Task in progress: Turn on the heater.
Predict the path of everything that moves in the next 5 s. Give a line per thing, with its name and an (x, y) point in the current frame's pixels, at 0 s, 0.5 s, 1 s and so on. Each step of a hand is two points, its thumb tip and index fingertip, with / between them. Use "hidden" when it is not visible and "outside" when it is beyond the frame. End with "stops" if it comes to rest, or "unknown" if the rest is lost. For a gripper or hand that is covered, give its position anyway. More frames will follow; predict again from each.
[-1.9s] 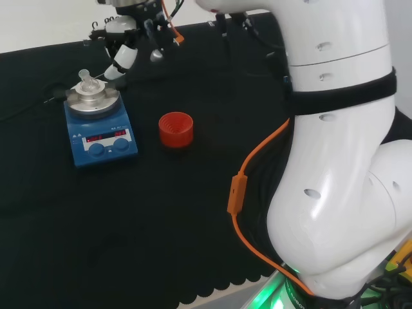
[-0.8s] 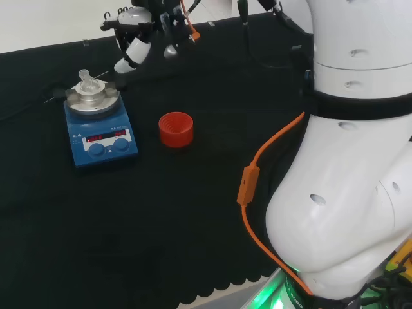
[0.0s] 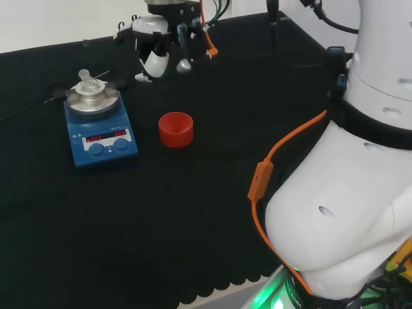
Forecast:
black and white robot hand: (137, 78)/(116, 40) (144, 75)/(118, 44) (139, 83)/(111, 54) (134, 92)/(103, 64) (126, 100)/(92, 73) (113, 108)/(75, 81) (111, 112)/(73, 84) (110, 116)/(72, 87) (108, 120)/(70, 89) (122, 107)/(90, 77) (137, 96)/(111, 66)

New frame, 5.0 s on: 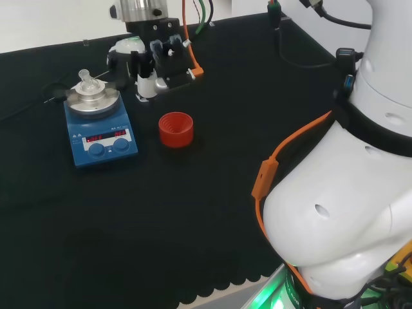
black and white robot hand: (137, 96)/(111, 66) (110, 114)/(78, 86) (106, 111)/(73, 83) (106, 91)/(76, 58) (102, 95)/(72, 64) (97, 118)/(67, 94) (100, 125)/(69, 101) (99, 133)/(70, 110) (96, 136)/(65, 113) (99, 139)/(71, 113) (104, 137)/(77, 109)

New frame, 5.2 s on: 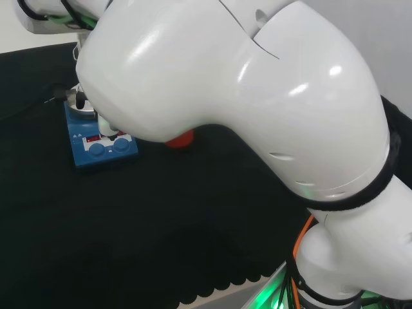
black and white robot hand: (106, 136)/(80, 107) (106, 134)/(79, 104) (110, 139)/(82, 109) (111, 142)/(83, 113) (113, 144)/(84, 116) (114, 147)/(85, 120) (115, 147)/(86, 120) (115, 147)/(86, 120) (116, 147)/(87, 121) (117, 149)/(88, 124) (118, 152)/(89, 127)

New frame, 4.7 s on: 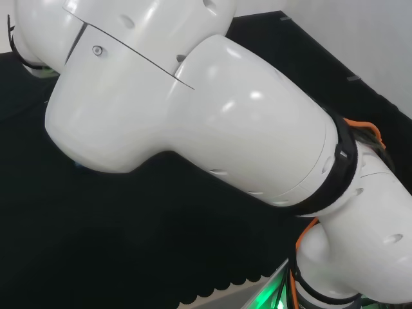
black and white robot hand: (117, 150)/(88, 125) (118, 153)/(90, 129) (120, 156)/(91, 132) (121, 159)/(93, 136) (122, 160)/(95, 138) (122, 159)/(95, 137) (122, 156)/(94, 133) (121, 150)/(93, 126) (120, 144)/(92, 120) (122, 121)/(95, 95) (130, 97)/(103, 70)

